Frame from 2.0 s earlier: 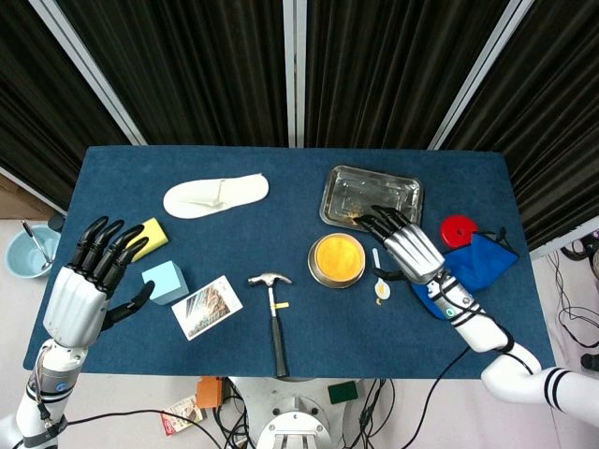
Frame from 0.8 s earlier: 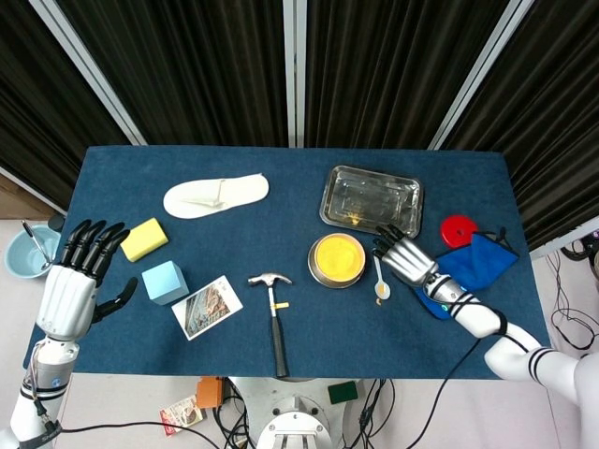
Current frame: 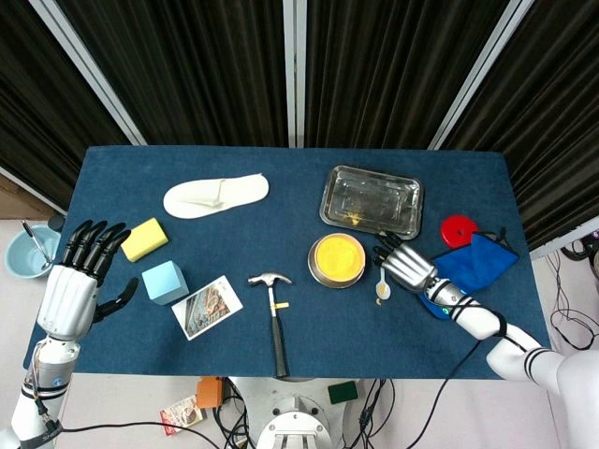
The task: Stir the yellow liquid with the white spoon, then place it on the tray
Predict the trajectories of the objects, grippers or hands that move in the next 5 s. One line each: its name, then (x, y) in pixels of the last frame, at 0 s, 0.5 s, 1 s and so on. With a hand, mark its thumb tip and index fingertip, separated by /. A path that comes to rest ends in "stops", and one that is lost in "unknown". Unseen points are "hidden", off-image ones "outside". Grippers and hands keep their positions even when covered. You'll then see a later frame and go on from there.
white spoon: (383, 276) (387, 277) (387, 277) (387, 276) (402, 269) (376, 251) (357, 246) (353, 247) stops
left robot hand: (136, 279)/(130, 231) (136, 281)/(130, 233) (137, 281)/(131, 233) (137, 281)/(132, 233) (142, 281)/(139, 234) (135, 282)/(131, 235) (129, 284)/(123, 236) (127, 284)/(120, 238) stops
right robot hand: (384, 264)/(375, 259) (387, 266)/(378, 262) (387, 266)/(377, 263) (389, 268)/(378, 263) (403, 262)/(392, 255) (378, 245)/(364, 237) (359, 239)/(342, 231) (355, 240)/(339, 234) stops

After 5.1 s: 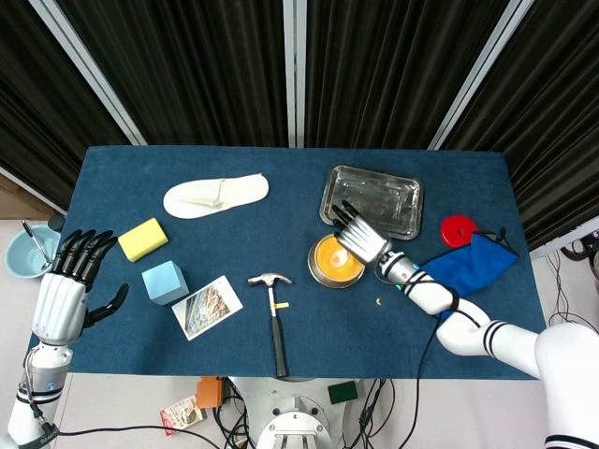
white spoon: (351, 245) (350, 243) (353, 232) (350, 226) (345, 232) (346, 238) (353, 239) (357, 233) (349, 227) (340, 228) (342, 229)
robot's right hand: (337, 240) (336, 238) (339, 228) (331, 224) (323, 234) (325, 243) (338, 238) (346, 226) (332, 227) (317, 230) (323, 231)

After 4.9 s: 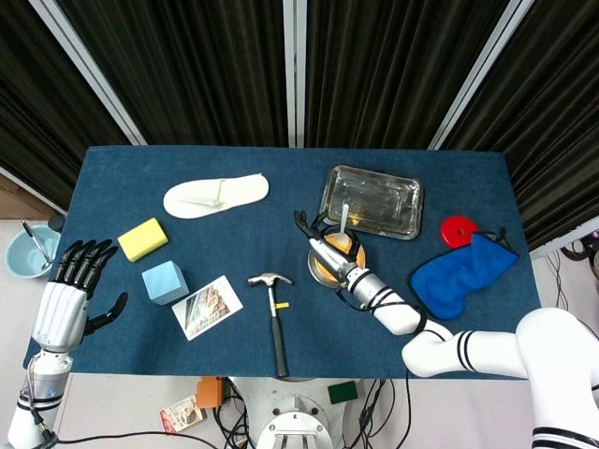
white spoon: (343, 228) (341, 232) (338, 239) (355, 235) (356, 230) (344, 230) (337, 230) (341, 226) (341, 227) (342, 227) (346, 225)
right robot hand: (348, 231)/(337, 227) (345, 236)/(335, 232) (341, 244)/(331, 240) (358, 234)/(341, 229) (359, 229)/(342, 224) (350, 232)/(337, 228) (342, 232)/(331, 229) (346, 227)/(336, 224) stops

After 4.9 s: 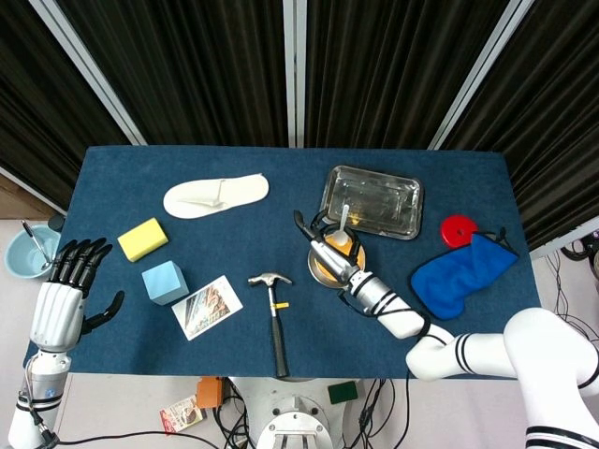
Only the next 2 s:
white spoon: (342, 227) (361, 217) (378, 210) (374, 208) (372, 205)
right robot hand: (347, 229)/(337, 226) (363, 218)/(350, 206) (381, 206)/(370, 195) (375, 207)/(364, 192) (369, 214)/(362, 191)

